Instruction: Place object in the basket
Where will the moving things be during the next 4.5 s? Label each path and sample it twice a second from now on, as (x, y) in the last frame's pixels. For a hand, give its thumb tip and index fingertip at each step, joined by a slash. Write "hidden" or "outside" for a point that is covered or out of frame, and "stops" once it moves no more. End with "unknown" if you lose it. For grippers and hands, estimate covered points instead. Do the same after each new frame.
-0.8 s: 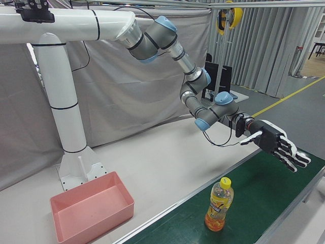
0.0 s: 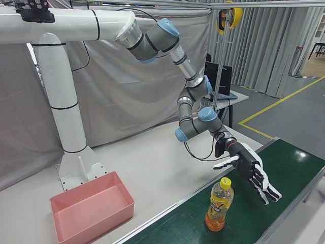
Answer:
yellow-capped drink bottle: (219, 205) (219, 205) (219, 205) (219, 205) (216, 204) (213, 202) (187, 196) (149, 187) (129, 184) (108, 180)
five-fingered robot hand: (214, 167)/(264, 190) (207, 173)/(255, 200) (200, 178)/(247, 210) (194, 184)/(238, 220) (195, 190)/(224, 213) (197, 197)/(210, 205) (174, 194)/(181, 200) (136, 184)/(142, 196) (115, 176)/(120, 193) (94, 167)/(98, 190)

